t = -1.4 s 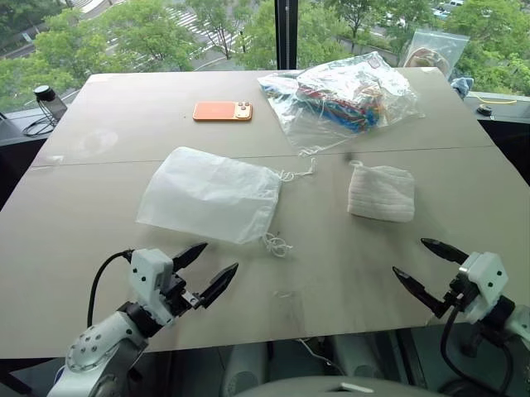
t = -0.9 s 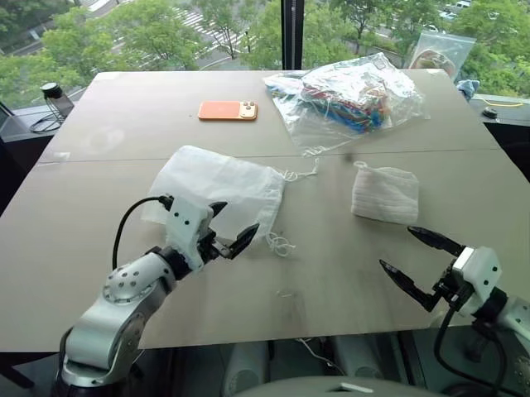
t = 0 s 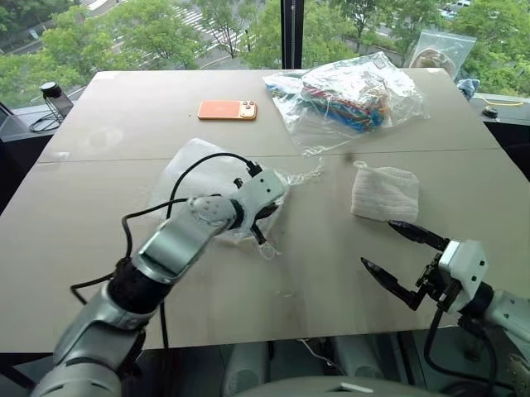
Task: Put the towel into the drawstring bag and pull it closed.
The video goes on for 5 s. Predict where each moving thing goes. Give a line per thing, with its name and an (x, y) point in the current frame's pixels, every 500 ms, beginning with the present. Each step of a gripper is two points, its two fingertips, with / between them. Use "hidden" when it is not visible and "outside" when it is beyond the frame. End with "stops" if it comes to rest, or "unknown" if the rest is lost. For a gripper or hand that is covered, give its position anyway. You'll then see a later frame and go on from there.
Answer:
white drawstring bag: (217, 189) (212, 181) (207, 173) (201, 164) (207, 158) (241, 157) (246, 158) (251, 155) (251, 149) (240, 146) (245, 148)
folded off-white towel: (386, 194) (386, 194) (386, 194) (386, 194) (386, 194) (384, 193) (373, 193) (320, 203) (298, 182) (300, 170) (292, 163)
left gripper: (270, 203)/(277, 206) (248, 195)/(261, 206) (226, 188)/(244, 205) (210, 178)/(230, 198) (227, 174)/(236, 180) (262, 163)/(263, 166) (269, 157)/(269, 160) (279, 156)/(278, 159) (288, 168)/(289, 170) (286, 181)/(287, 184) (312, 161)/(313, 163)
right gripper: (388, 222)/(360, 257) (382, 221)/(355, 256) (376, 220)/(350, 255) (372, 217)/(347, 252) (380, 204)/(351, 230) (403, 186)/(378, 197) (380, 189)/(369, 193) (326, 200)/(324, 203) (301, 179)/(298, 182) (305, 163)/(301, 165) (296, 169)/(292, 173)

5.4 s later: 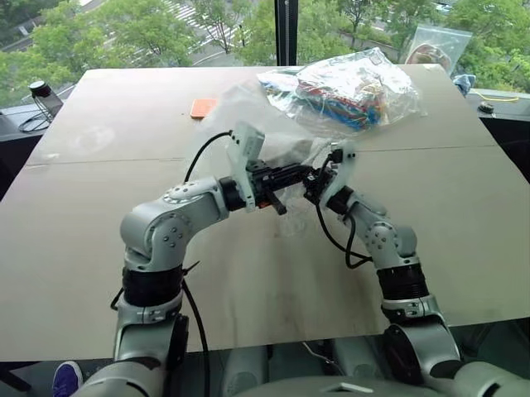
white drawstring bag: (252, 146) (255, 188) (252, 187) (249, 186) (248, 184) (270, 175) (282, 170) (280, 170) (280, 170) (280, 167) (281, 163)
folded off-white towel: (288, 162) (286, 203) (281, 204) (276, 205) (272, 205) (277, 197) (277, 193) (276, 194) (276, 194) (283, 189) (293, 183)
left gripper: (311, 167)/(312, 170) (294, 184)/(294, 187) (289, 186)/(289, 188) (285, 187)/(285, 189) (280, 187)/(280, 189) (274, 169)/(275, 172) (268, 161)/(269, 164) (267, 163)/(268, 166) (267, 164)/(268, 166) (256, 160)/(262, 166) (241, 156)/(253, 166)
right gripper: (301, 170)/(296, 175) (320, 192)/(304, 210) (318, 185)/(307, 197) (316, 178)/(309, 185) (320, 169)/(317, 172) (330, 178)/(328, 181) (335, 195)/(326, 207) (332, 200)/(320, 217) (320, 199)/(310, 214) (334, 184)/(330, 191) (354, 164)/(350, 168)

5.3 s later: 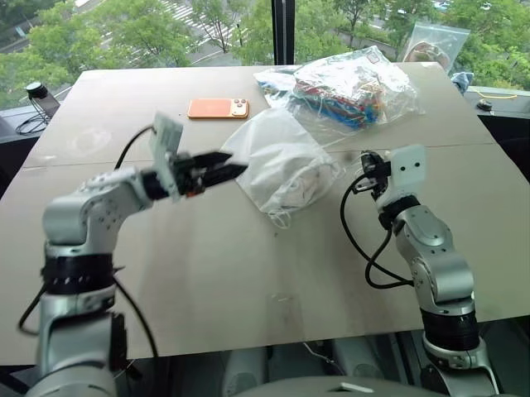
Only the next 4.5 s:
white drawstring bag: (282, 160) (286, 160) (287, 162) (287, 161) (293, 157) (294, 132) (297, 103) (309, 114) (313, 126) (311, 142)
folded off-white towel: (298, 179) (303, 178) (304, 179) (304, 179) (303, 175) (298, 159) (295, 141) (309, 141) (312, 143) (311, 150)
left gripper: (233, 154)/(248, 166) (260, 213)/(281, 227) (273, 208)/(292, 219) (277, 208)/(291, 216) (267, 200)/(271, 204) (220, 139)/(223, 142) (183, 68)/(186, 72) (184, 82)/(188, 86) (215, 144)/(222, 147) (228, 189)/(243, 195)
right gripper: (366, 151)/(362, 155) (362, 148)/(358, 151) (364, 151)/(360, 153) (364, 151)/(359, 154) (365, 151)/(361, 154) (410, 100)/(405, 103) (460, 39)/(454, 43) (465, 67)/(458, 71) (404, 144)/(396, 149) (373, 197)/(357, 208)

